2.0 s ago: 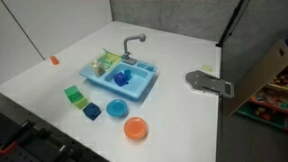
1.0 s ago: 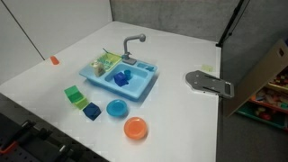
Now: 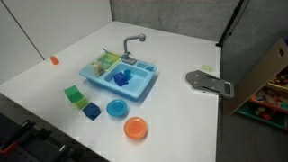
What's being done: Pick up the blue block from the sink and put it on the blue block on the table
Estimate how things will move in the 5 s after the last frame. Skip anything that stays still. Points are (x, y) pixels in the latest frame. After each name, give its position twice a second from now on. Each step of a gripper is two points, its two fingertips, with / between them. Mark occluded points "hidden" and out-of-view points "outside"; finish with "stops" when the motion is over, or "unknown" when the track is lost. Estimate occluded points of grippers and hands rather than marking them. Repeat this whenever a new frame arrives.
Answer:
gripper: outside (14, 17)/outside (15, 19)/outside (38, 28)/(19, 17) (62, 33)/(43, 23) (79, 31)/(61, 20) (97, 36)/(81, 24) (107, 50)/(95, 39) (115, 61)/(107, 51) (116, 64)/(109, 54) (122, 65)/(114, 56)

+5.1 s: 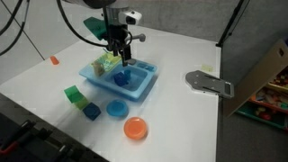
gripper: (125, 66)/(116, 57) (129, 72)/(119, 64) (129, 74)/(118, 67) (128, 73)/(116, 66) (127, 77)/(116, 70) (127, 77)/(116, 70) (128, 78)/(117, 70) (128, 78)/(117, 71) (125, 80)/(118, 74) (124, 79)/(118, 74) (122, 76)/(116, 71)

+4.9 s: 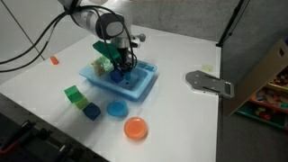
translucent royal blue block: (117, 76) (113, 77) (107, 84) (101, 91) (95, 97) (90, 104) (90, 104) stops
gripper: (122, 76)/(116, 71) (119, 77)/(113, 71) (113, 84)/(107, 78) (105, 91)/(99, 85) (99, 98)/(93, 91) (95, 104)/(90, 97) (96, 104)/(90, 98) (96, 104)/(90, 97) (98, 104)/(89, 93) (99, 101)/(89, 90) (94, 95)/(84, 82)

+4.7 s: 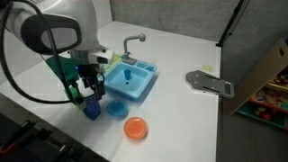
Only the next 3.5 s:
gripper: (98, 100)/(88, 89) (90, 90)/(80, 76) (79, 73)/(70, 59) (67, 57)/(57, 48) (51, 41)/(40, 36) (53, 33)/(34, 29) (60, 38)/(34, 31) unknown

